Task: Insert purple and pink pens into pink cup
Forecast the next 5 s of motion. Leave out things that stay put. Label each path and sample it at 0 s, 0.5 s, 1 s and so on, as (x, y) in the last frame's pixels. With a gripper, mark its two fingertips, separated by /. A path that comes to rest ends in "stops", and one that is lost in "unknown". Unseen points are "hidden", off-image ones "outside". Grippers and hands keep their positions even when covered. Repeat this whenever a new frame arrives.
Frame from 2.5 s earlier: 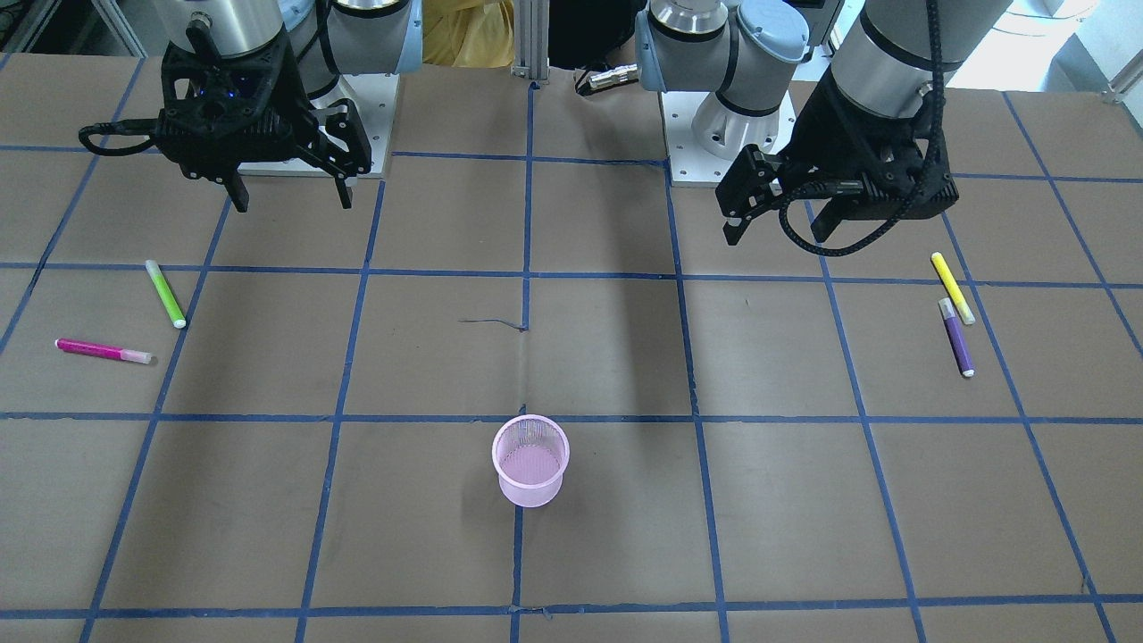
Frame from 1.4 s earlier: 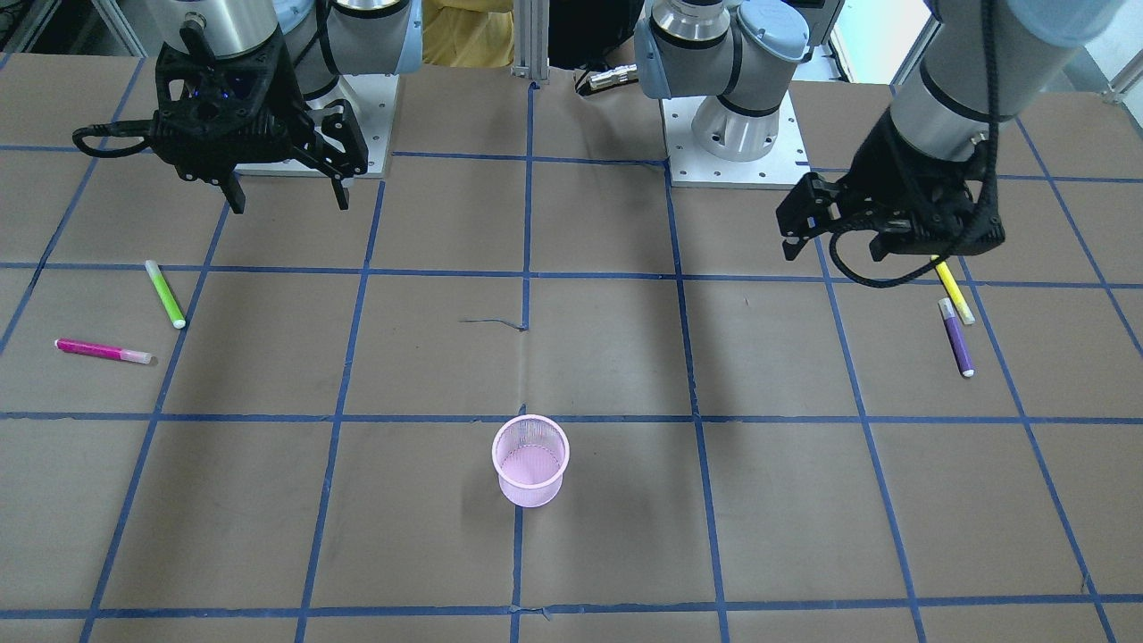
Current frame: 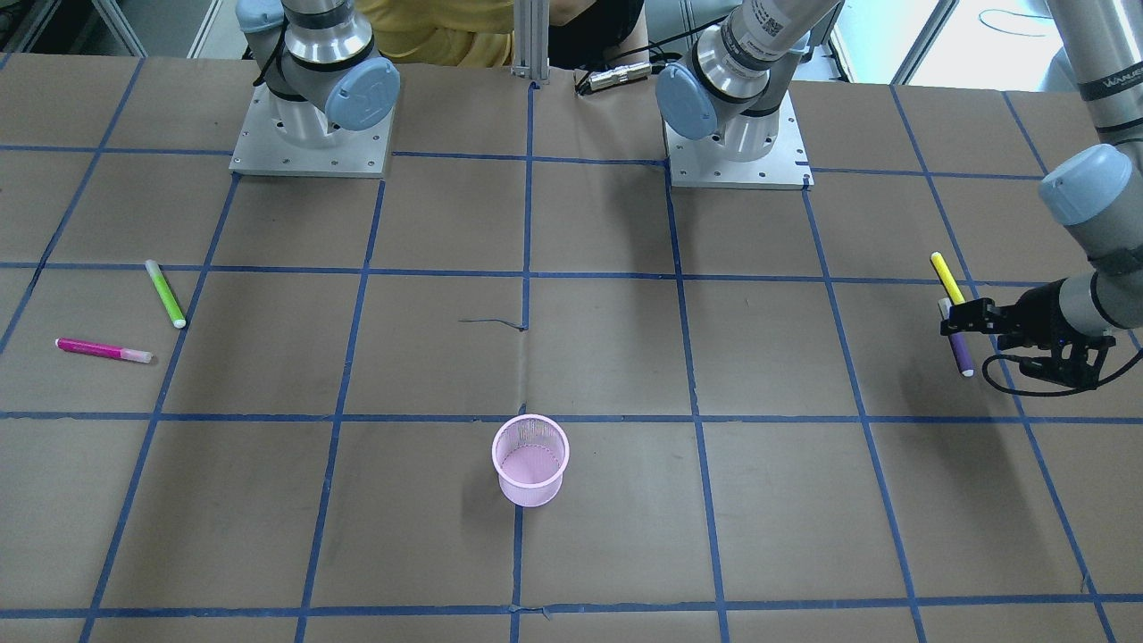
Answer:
pink pen: (104, 352) (104, 352) (104, 352) (104, 352) (104, 352) (104, 351) (105, 349) (112, 344) (148, 330) (185, 317) (234, 311)
robot's left gripper: (993, 343)/(941, 330) (987, 352)/(940, 341) (974, 357)/(940, 349) (959, 356)/(950, 353) (969, 363)/(959, 360) (967, 365)/(957, 362) (962, 368)/(951, 365) (959, 369)/(948, 366) (964, 367)/(953, 364) (960, 364)/(949, 361) (950, 360)/(939, 357)
robot's right gripper: outside (12, 273)/outside (48, 309)/(33, 366) (66, 303)/(52, 355) (89, 309)/(73, 356) (85, 322)/(67, 367) (84, 329)/(68, 370) (80, 342)/(74, 356) (36, 325)/(29, 337) (70, 298)/(61, 311) (217, 289)/(207, 302)

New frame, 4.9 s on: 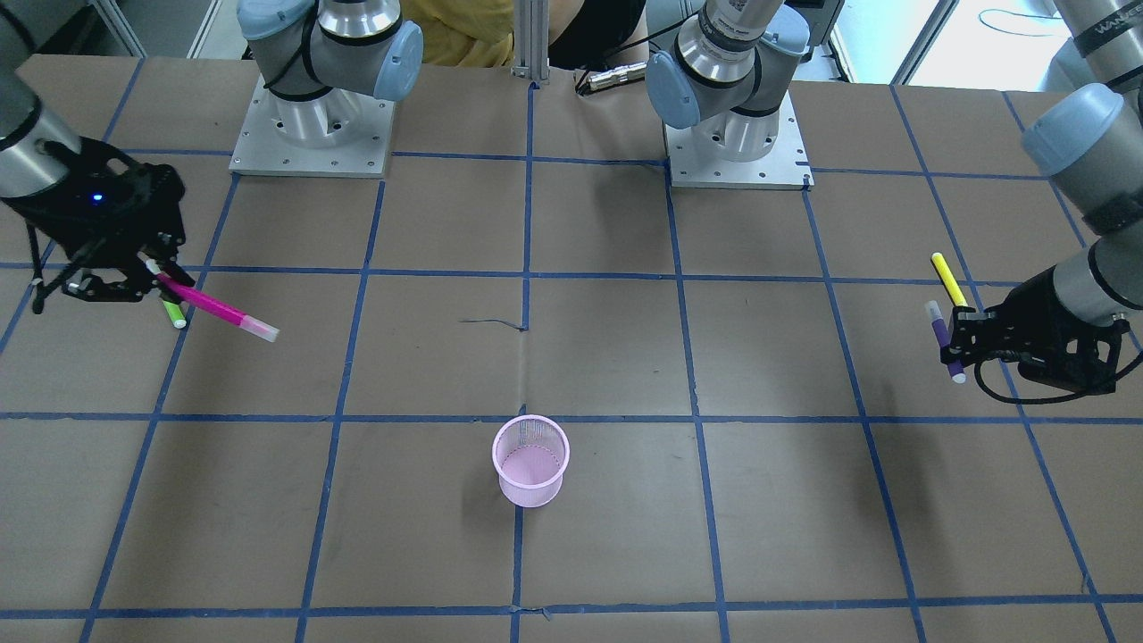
pink pen: (214, 305) (322, 338) (430, 370) (512, 399) (520, 421) (523, 440) (525, 454) stops
purple pen: (945, 343) (942, 341) (940, 339) (938, 338) (933, 341) (895, 349) (837, 364) (725, 397) (625, 437) (580, 449) (551, 454)
robot's left gripper: (952, 360)/(941, 358) (946, 358)/(934, 355) (943, 357)/(932, 354) (945, 357)/(933, 354) (946, 359)/(935, 356) (931, 369)/(919, 367) (852, 375)/(840, 372) (744, 409)/(731, 407) (636, 456)/(621, 453) (590, 476)/(575, 473) (558, 471)/(544, 467)
robot's right gripper: (189, 287)/(179, 300) (328, 306)/(317, 317) (453, 345)/(444, 356) (496, 368)/(489, 378) (511, 395)/(504, 406) (514, 379)/(489, 417) (453, 335)/(384, 381) (349, 265)/(256, 283) (305, 241)/(211, 245) stops

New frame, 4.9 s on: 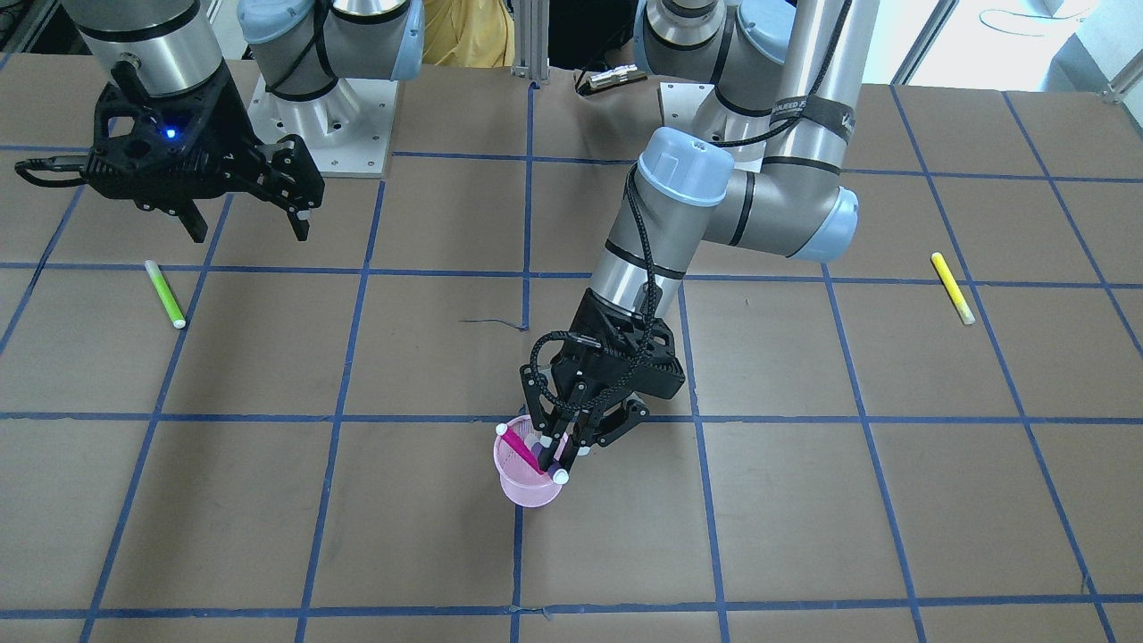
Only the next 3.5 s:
robot's left gripper: (557, 471)/(543, 468) (562, 470)/(548, 467) (563, 468)/(546, 464) (597, 466)/(522, 448) (662, 397)/(585, 390) (774, 303)/(696, 300) (812, 266)/(728, 264) (826, 250)/(739, 248)

